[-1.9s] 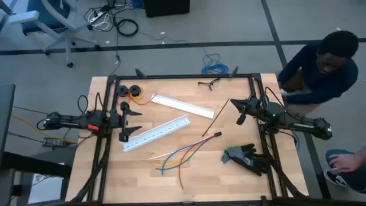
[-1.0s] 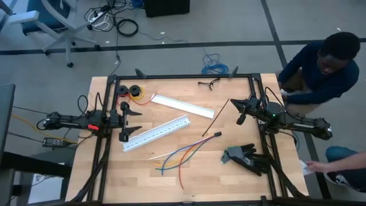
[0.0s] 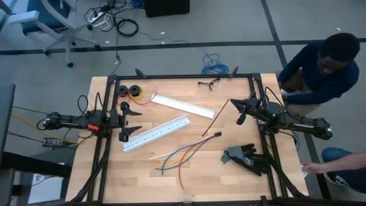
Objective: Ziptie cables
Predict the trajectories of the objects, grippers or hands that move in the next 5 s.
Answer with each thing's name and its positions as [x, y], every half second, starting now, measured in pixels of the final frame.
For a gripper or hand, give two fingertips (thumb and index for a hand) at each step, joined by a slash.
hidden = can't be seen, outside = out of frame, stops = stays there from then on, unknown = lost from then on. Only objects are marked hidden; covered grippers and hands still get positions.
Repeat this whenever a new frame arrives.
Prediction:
hand (person in short sleeves) on the right: [304, 170]/[301, 165] [304, 171]/[301, 167] [304, 171]/[301, 166] [304, 172]/[301, 167] [304, 173]/[301, 168] [303, 171]/[300, 166] [302, 167]/[298, 164] [302, 166]/[299, 162] [302, 166]/[300, 160] [343, 165]/[340, 159] [356, 164]/[353, 158]
hand (person in short sleeves) on the left: outside outside outside outside outside outside [309, 181]/[304, 179] [326, 182]/[321, 179] [343, 184]/[339, 179] [358, 180]/[355, 175] outside
robot's left gripper: [142, 115]/[142, 127] [142, 115]/[142, 127] [140, 113]/[140, 126] [136, 100]/[139, 106] [160, 98]/[161, 101] [192, 108]/[193, 113] [205, 117]/[206, 122] [204, 122]/[205, 126] [204, 128]/[205, 133] [203, 130]/[205, 134] [203, 131]/[204, 136]

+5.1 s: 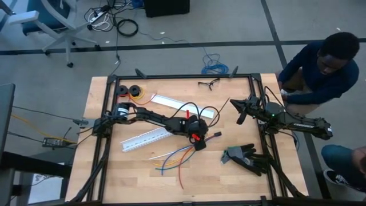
black zip tie: [216, 116] [216, 119] [213, 120] [211, 121] [213, 119] [216, 117] [220, 114] hidden hidden hidden [222, 120]
hand (person in short sleeves) on the right: [356, 164]/[353, 158] [355, 162]/[352, 156] [355, 163]/[352, 158] [355, 163]/[352, 158] [355, 163]/[352, 158] [355, 163]/[352, 158] [355, 164]/[352, 158] [358, 168]/[355, 162] [360, 170]/[356, 163] [358, 169]/[355, 163] [351, 171]/[348, 166]
robot's left gripper: [202, 131]/[204, 136] [201, 127]/[201, 127] [199, 123]/[199, 123] [195, 129]/[195, 129] [188, 129]/[188, 129] [181, 123]/[181, 123] [175, 111]/[175, 112] [169, 116]/[170, 117] stops
robot's right gripper: [231, 100]/[231, 100] [231, 100]/[231, 100] [231, 100]/[231, 100] [229, 103]/[229, 103] [221, 115]/[221, 115] [208, 120]/[208, 120] [198, 124]/[198, 121] [199, 126]/[198, 123] [197, 129]/[197, 126] [198, 127]/[197, 126] [197, 122]/[197, 122]

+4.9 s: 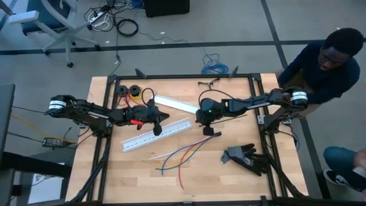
hand (person in short sleeves) on the right: [357, 168]/[354, 164] [329, 181]/[324, 178] [335, 195]/[331, 191] [336, 195]/[332, 191] [335, 194]/[331, 190] [332, 194]/[328, 190] [332, 194]/[327, 189] [330, 193]/[325, 189] [326, 192]/[321, 187] [322, 190]/[317, 186] [310, 181]/[305, 177]

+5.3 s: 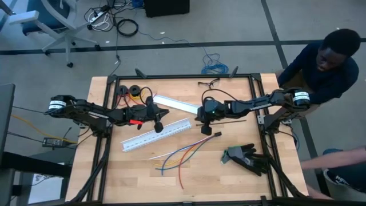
white slotted cable duct: [156, 136] [156, 136] [156, 136] [156, 134] [155, 133] [155, 126] [155, 120] stops
flat white duct cover: [183, 106] [183, 106] [183, 106] [183, 106] [183, 106] [184, 98] [185, 90] stops
hand (person in short sleeves) on the right: [297, 169]/[293, 166] [295, 167]/[290, 164] [294, 167]/[289, 164] [300, 171]/[295, 168] [306, 175]/[300, 172] [309, 175]/[303, 173] [308, 174]/[303, 171] [307, 174]/[302, 171] [306, 176]/[301, 173] [302, 176]/[298, 173] [297, 175]/[293, 172]
hand (person in short sleeves) on the left: [306, 185]/[301, 183] [324, 170]/[313, 168] [326, 180]/[320, 180] outside outside outside [311, 193]/[305, 193] outside [307, 189]/[303, 188] [304, 182]/[300, 181] [301, 179]/[296, 178]
robot's left gripper: [169, 110]/[169, 112] [185, 114]/[186, 119] [202, 125]/[201, 128] [194, 130]/[194, 131] [181, 130]/[181, 130] [183, 111]/[183, 111] [197, 120]/[197, 120] [194, 128]/[194, 128] [200, 129]/[200, 129] [197, 129]/[197, 129] [189, 126]/[189, 126]
robot's right gripper: [196, 120]/[196, 120] [208, 120]/[208, 120] [211, 125]/[211, 125] [211, 125]/[211, 125] [211, 125]/[211, 125] [209, 123]/[209, 123] [208, 123]/[208, 123] [208, 123]/[208, 123] [211, 124]/[211, 124] [212, 126]/[212, 126] [216, 126]/[216, 126]

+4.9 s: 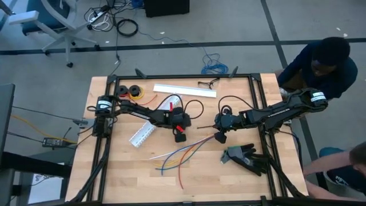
black zip tie: [222, 124] [222, 124] [204, 129] [197, 131] stops
hand (person in navy sweater) on the left: outside outside outside outside outside outside outside outside [282, 87]/[279, 89] [286, 86]/[282, 89] [327, 61]/[320, 68]
hand (person in navy sweater) on the right: outside outside outside outside outside outside outside [283, 96]/[281, 98] [284, 91]/[281, 95] [288, 86]/[285, 89] [293, 78]/[289, 81]
hand (person in short sleeves) on the right: [298, 175]/[294, 172] [296, 173]/[292, 170] [294, 171]/[290, 168] [294, 169]/[289, 166] [294, 166]/[290, 164] [294, 164]/[290, 161] [294, 150]/[289, 146] [295, 136]/[288, 131] [297, 137]/[290, 132] [330, 159]/[325, 155] [359, 161]/[358, 156]
hand (person in short sleeves) on the left: [301, 179]/[297, 179] [300, 177]/[295, 177] [300, 181]/[296, 180] [301, 178]/[297, 177] [302, 172]/[297, 170] [303, 165]/[298, 163] [307, 160]/[301, 157] [310, 155]/[304, 151] [307, 168]/[301, 165] outside outside
robot's left gripper: [186, 125]/[186, 125] [191, 125]/[191, 125] [189, 123]/[189, 123] [184, 118]/[184, 118] [172, 125]/[172, 125] [162, 126]/[162, 126] [159, 125]/[159, 125] [159, 125]/[159, 125] [161, 122]/[161, 123] stops
robot's right gripper: [213, 127]/[213, 127] [224, 122]/[224, 122] [211, 129]/[211, 129] [194, 124]/[194, 124] [184, 121]/[184, 120] [173, 133]/[173, 129] [170, 136]/[170, 132] [171, 134]/[171, 134] [170, 129]/[170, 129] [172, 133]/[172, 131] [171, 134]/[171, 132]

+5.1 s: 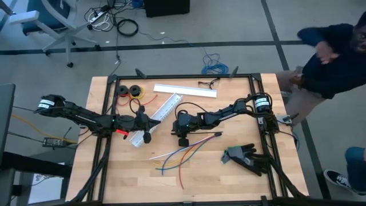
black zip tie: [197, 133] [197, 133] [198, 133] [199, 133] [199, 133] [199, 133] [201, 124] [198, 112] [194, 109] stops
hand (person in navy sweater) on the left: [337, 55]/[329, 62] outside [360, 20]/[364, 18] [344, 39]/[349, 42] [303, 77]/[302, 81] [286, 92]/[283, 96] [286, 90]/[282, 94] stops
hand (person in navy sweater) on the right: [294, 76]/[289, 80] [288, 83]/[284, 86] [289, 84]/[285, 87] [288, 87]/[285, 90] [286, 95]/[283, 99] [285, 99]/[283, 102] [285, 99]/[283, 102] outside outside [285, 100]/[283, 103] [285, 100]/[283, 103]
robot's left gripper: [161, 122]/[161, 122] [161, 122]/[161, 122] [161, 122]/[161, 122] [161, 121]/[161, 121] [161, 121]/[161, 121] [161, 121]/[161, 121] [161, 120]/[161, 121] [163, 118]/[163, 118] [164, 116]/[164, 117] [163, 114]/[163, 114] [162, 113]/[162, 113]
robot's right gripper: [171, 134]/[171, 132] [178, 134]/[178, 133] [178, 134]/[178, 134] [181, 130]/[181, 130] [177, 134]/[177, 132] [175, 136]/[175, 135] [174, 128]/[174, 127] [187, 117]/[187, 117] [175, 121]/[175, 120] [170, 118]/[171, 115] [171, 116]/[171, 116]

